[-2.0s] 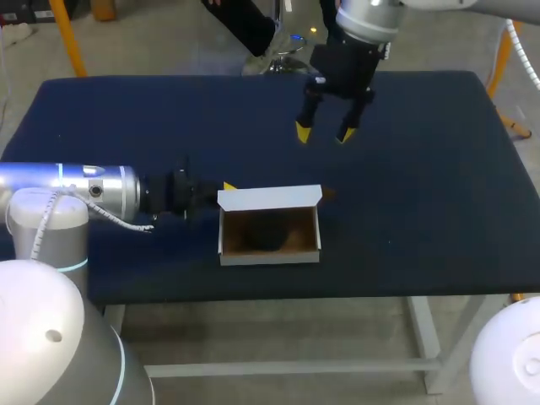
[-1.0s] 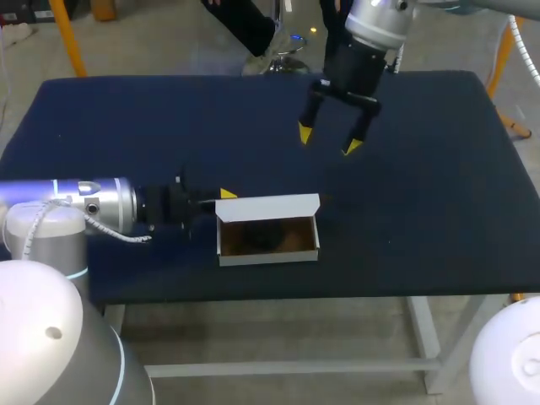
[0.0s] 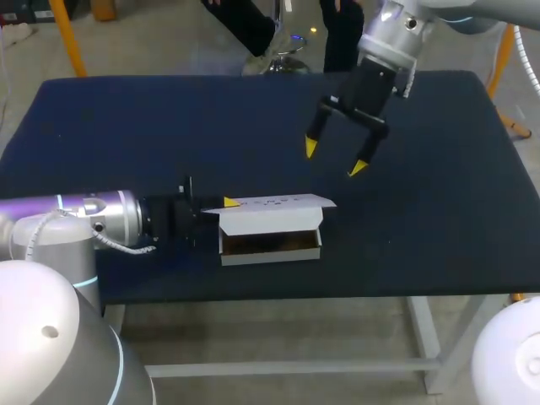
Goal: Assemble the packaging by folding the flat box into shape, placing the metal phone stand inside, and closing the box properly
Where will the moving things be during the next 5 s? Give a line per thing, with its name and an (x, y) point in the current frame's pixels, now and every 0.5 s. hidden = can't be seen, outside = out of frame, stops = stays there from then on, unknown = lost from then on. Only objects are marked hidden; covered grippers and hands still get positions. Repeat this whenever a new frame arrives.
robot's left gripper: (232, 207) (233, 209) (232, 209) (232, 211) (232, 211) (231, 213) (229, 213) (209, 221) (180, 214) (179, 205) (191, 180)
robot's right gripper: (335, 162) (333, 179) (327, 191) (323, 196) (320, 203) (320, 206) (320, 208) stops

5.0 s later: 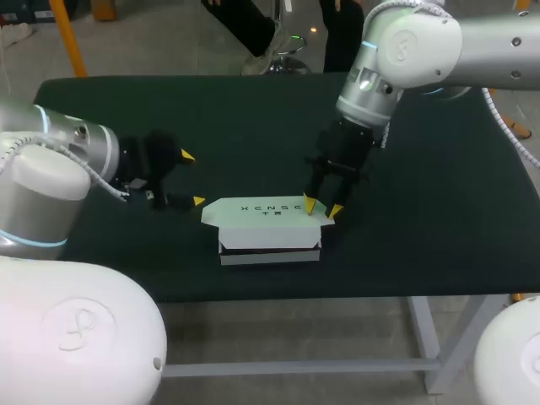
robot's left gripper: (191, 180) (200, 168) (201, 168) (209, 164) (211, 176) (219, 179) (221, 196) (222, 204) (225, 213) (224, 217) (223, 219)
robot's right gripper: (322, 211) (320, 211) (321, 211) (322, 213) (322, 213) (322, 214) (324, 215) (322, 215) (322, 215) (319, 219) (320, 222)

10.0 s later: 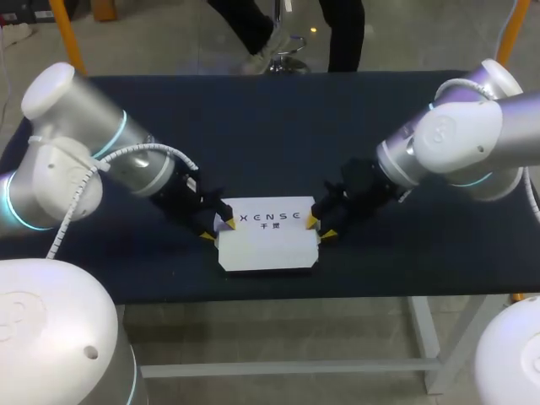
white cardboard box: (267, 234) (267, 235) (266, 235) (264, 235) (265, 235) (265, 233) (266, 231) (267, 229) (267, 226) (267, 224) (267, 222)
robot's left gripper: (220, 228) (219, 229) (219, 229) (218, 229) (219, 229) (220, 228) (221, 225) (221, 222) (222, 217) (221, 215) (221, 212)
robot's right gripper: (319, 229) (319, 230) (315, 232) (313, 233) (312, 230) (313, 227) (314, 224) (314, 222) (314, 220) (314, 217) (314, 214)

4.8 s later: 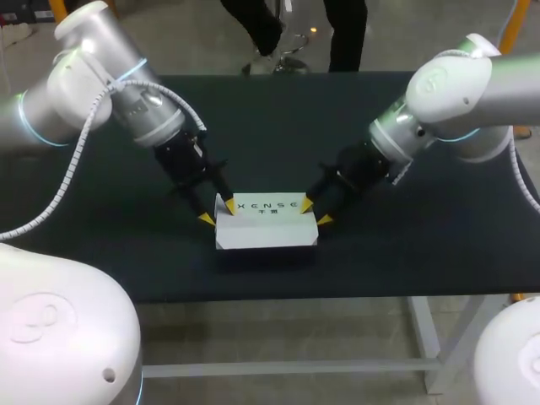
robot's left gripper: (221, 213) (221, 212) (220, 212) (220, 212) (220, 212) (220, 211) (220, 208) (220, 204) stops
robot's right gripper: (314, 215) (314, 213) (313, 212) (313, 212) (315, 212) (316, 211) (314, 209) (313, 206) (312, 204) stops

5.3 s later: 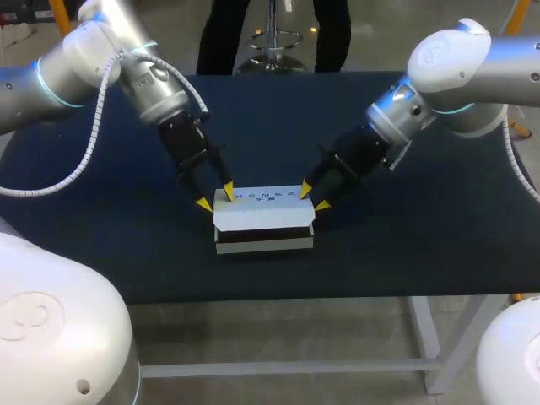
robot's left gripper: (218, 200) (219, 200) (220, 199) (220, 195) (220, 191) (220, 190) (221, 188) (222, 186) (222, 183) (221, 181) (221, 178)
robot's right gripper: (312, 202) (312, 202) (312, 200) (313, 195) (312, 191) (311, 189) (310, 187) (309, 186) stops

